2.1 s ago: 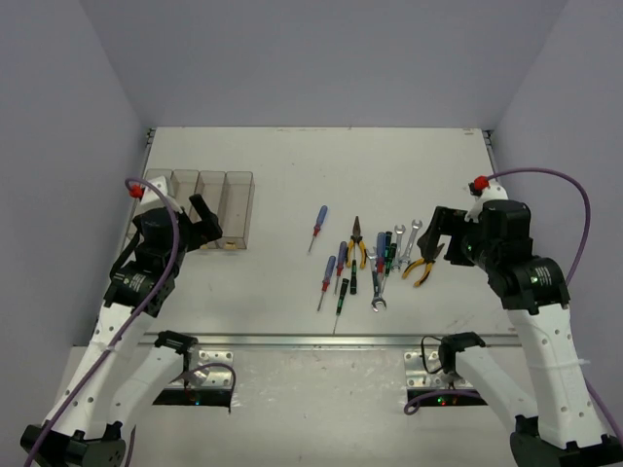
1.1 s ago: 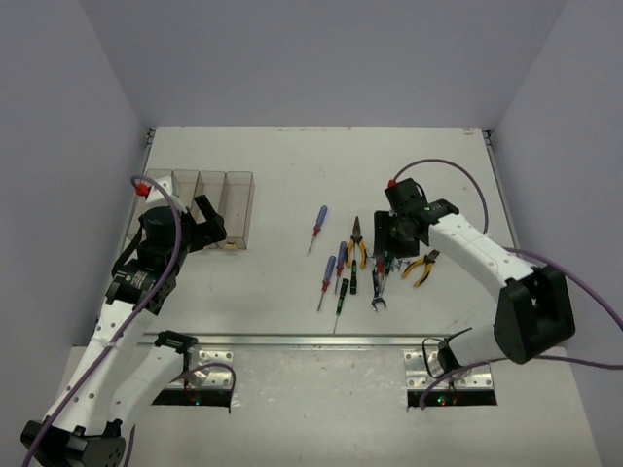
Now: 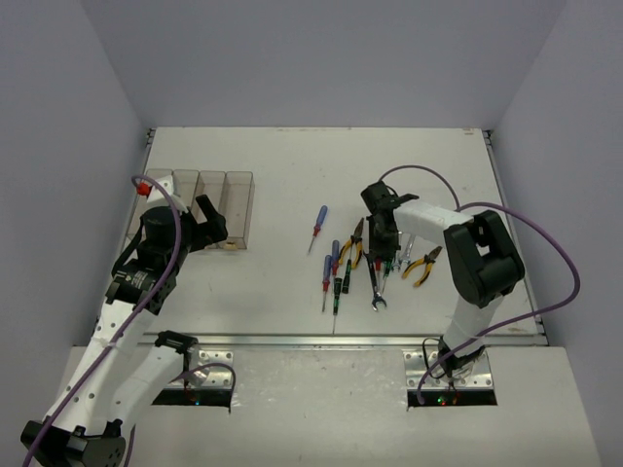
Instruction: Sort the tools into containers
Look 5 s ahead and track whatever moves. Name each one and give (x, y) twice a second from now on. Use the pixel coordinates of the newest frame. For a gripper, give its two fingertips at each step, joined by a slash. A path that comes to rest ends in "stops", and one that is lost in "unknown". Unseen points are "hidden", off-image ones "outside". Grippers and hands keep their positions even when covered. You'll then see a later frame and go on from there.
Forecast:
large blue and red screwdriver: (378, 256) (371, 241) (336, 245) (324, 244) hidden hidden hidden hidden (153, 202) stops
robot's left gripper: (184, 227)/(220, 219) (225, 220)/(253, 216) (305, 224)/(316, 229) (322, 216)/(324, 217) (256, 172)/(262, 171) (149, 145)/(155, 145) (134, 158)/(139, 158) (129, 167)/(160, 168) (244, 144)/(278, 148) (304, 213)/(325, 219) (317, 216)/(319, 217)
robot's right gripper: (376, 257)/(380, 257) (367, 238)/(371, 239) (327, 245)/(328, 244) (317, 251)/(318, 250) (352, 238)/(381, 234) (361, 270)/(390, 264) (354, 275)/(379, 266) (352, 276)/(378, 267) (356, 274)/(383, 266) (358, 280)/(385, 272) (358, 281)/(385, 272)

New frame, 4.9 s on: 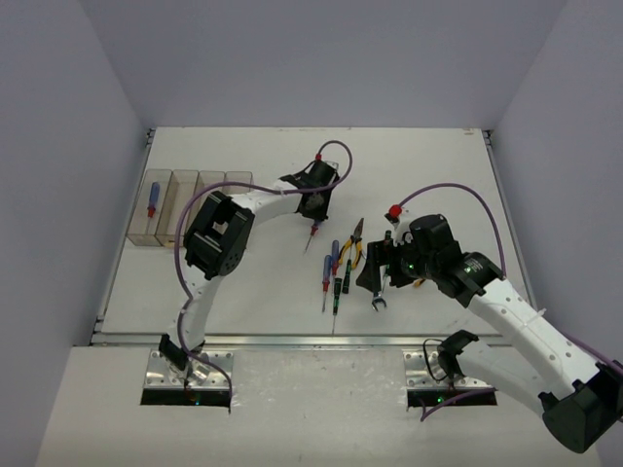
blue and red screwdriver: (315, 225) hidden hidden hidden (161, 201) hidden hidden hidden hidden hidden hidden
robot's left gripper: (319, 217)/(320, 217) (258, 150)/(261, 151) (152, 148)/(155, 148) (142, 181)/(145, 181) (128, 168)/(161, 172) (152, 162)/(188, 146) (178, 222)/(213, 212) (182, 228)/(216, 220) (185, 229)/(219, 222) (188, 229)/(222, 223) (191, 229)/(225, 224)
robot's right gripper: (358, 281)/(385, 272) (357, 282)/(383, 273) (354, 285)/(378, 274) (353, 285)/(377, 275) (353, 285)/(377, 274) (341, 278)/(362, 275) (312, 277)/(329, 273) (310, 279)/(324, 277) (315, 276)/(329, 275) (321, 279)/(333, 278) (324, 280)/(325, 280)

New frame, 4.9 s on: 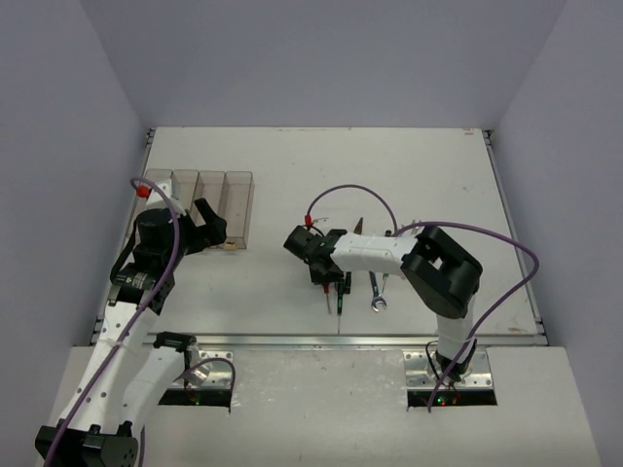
blue and red screwdriver: (325, 279) (297, 265) (283, 261) (274, 244) (230, 179) hidden hidden (155, 207) stops
robot's left gripper: (188, 229)/(223, 223) (252, 236)/(269, 236) (271, 228)/(279, 230) (286, 232)/(288, 232) (229, 160)/(234, 160) (125, 150)/(130, 150) (137, 182)/(153, 184) (132, 147)/(165, 140) (297, 210)/(326, 209) (315, 239)/(334, 238) (321, 242)/(333, 241)
robot's right gripper: (325, 280)/(327, 279) (295, 260)/(297, 260) (280, 260)/(281, 259) (278, 250)/(279, 250) (327, 253)/(358, 247) (341, 263)/(370, 255) (335, 272)/(363, 264) (338, 271)/(366, 262) (375, 251)/(408, 251) (381, 251)/(413, 253) (380, 253)/(413, 255)

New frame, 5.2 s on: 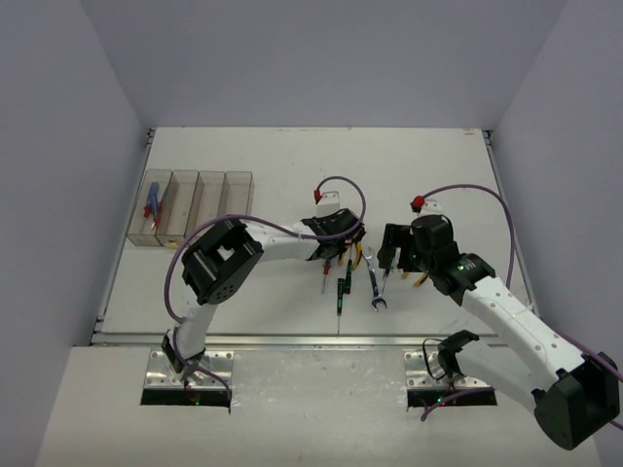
blue and red screwdriver: (327, 263) (328, 266) hidden hidden hidden hidden (163, 199) stops
black and green precision screwdriver: (349, 273) (349, 273) (349, 273) (349, 273) (349, 273) (349, 273) (349, 273) (349, 273) (349, 273) (347, 270) (328, 255)
robot's left gripper: (327, 244)/(332, 243) (323, 239)/(326, 240) (205, 118)/(209, 118) (146, 155)/(150, 156) (142, 171)/(164, 179) (121, 105)/(158, 92) (174, 211)/(207, 199) (199, 235)/(231, 230) (202, 235)/(233, 231) (203, 235)/(234, 231) (255, 236)/(274, 236)
robot's right gripper: (380, 254)/(413, 255) (380, 254)/(412, 256) (377, 255)/(409, 256) (373, 255)/(405, 256) (373, 256)/(404, 256) (371, 257)/(403, 258) (367, 261)/(384, 262) (344, 278)/(357, 277) (346, 280)/(355, 280) (349, 282)/(352, 282) (334, 262)/(336, 262)

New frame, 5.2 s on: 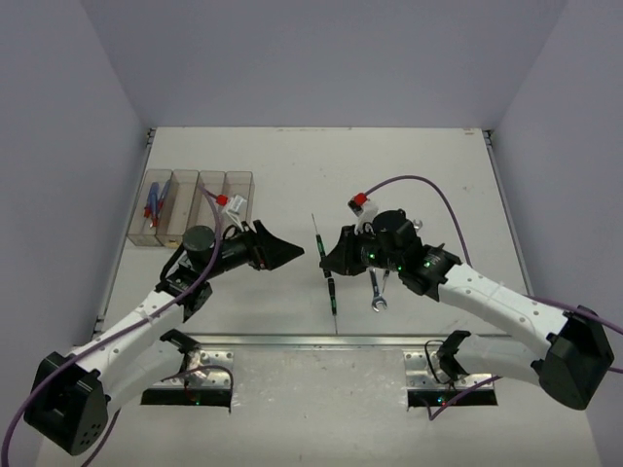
black and green precision screwdriver: (321, 250) (308, 246) (279, 189) hidden (184, 219) (184, 219) hidden (184, 219) (184, 219) (184, 219) hidden
black and green precision screwdriver: (333, 301) (333, 301) (333, 301) (333, 301) (333, 301) (333, 301) (333, 301) (332, 274) (324, 253) (322, 233) hidden
robot's left gripper: (287, 244)/(301, 249) (314, 239)/(315, 240) (291, 171)/(292, 171) (190, 169)/(192, 169) (166, 193)/(168, 194) (154, 186)/(188, 186) (200, 186)/(235, 180) (248, 242)/(271, 242) (315, 254)/(322, 271) (329, 251)/(329, 252) (257, 170)/(259, 170)
robot's right gripper: (322, 263)/(324, 262) (307, 262)/(308, 260) (326, 255)/(354, 248) (356, 260)/(388, 254) (356, 271)/(386, 263) (336, 283)/(365, 277) (328, 288)/(340, 286) (328, 274)/(329, 274) (316, 225)/(316, 224) (314, 224)/(315, 224) (379, 206)/(409, 210)

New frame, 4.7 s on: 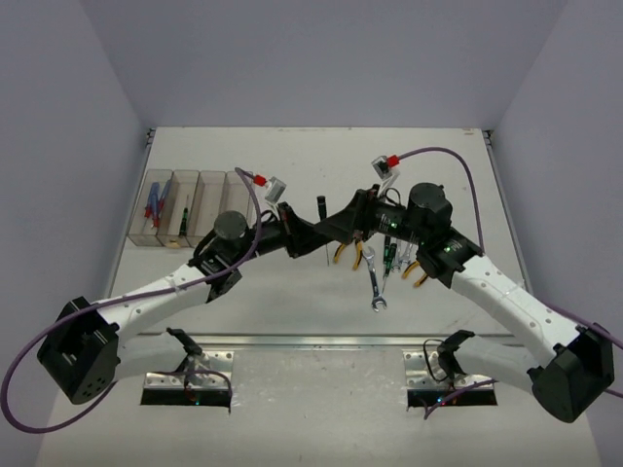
black and green precision screwdriver: (324, 225) hidden hidden hidden hidden (175, 204) stops
black and green precision screwdriver: (389, 264) (389, 264) (389, 264) (389, 264) (389, 264) (389, 262) (389, 258) (387, 254) (348, 239) (320, 261) (319, 260)
robot's left gripper: (331, 231)/(331, 231) (211, 167)/(213, 167) (166, 189)/(168, 190) (158, 189)/(186, 194) (183, 177)/(221, 173) (214, 232)/(246, 234) (220, 232)/(251, 236) (223, 232)/(254, 238) (269, 232)/(286, 238) (308, 230)/(314, 242) (319, 238)/(320, 239)
robot's right gripper: (317, 225)/(331, 218) (384, 219)/(415, 222) (380, 236)/(412, 237) (378, 240)/(409, 241) (386, 253)/(399, 255) (390, 262)/(397, 263) (389, 259)/(393, 260) (390, 256)/(391, 256) (351, 235)/(352, 235) (317, 264)/(317, 264) (313, 262)/(314, 259)

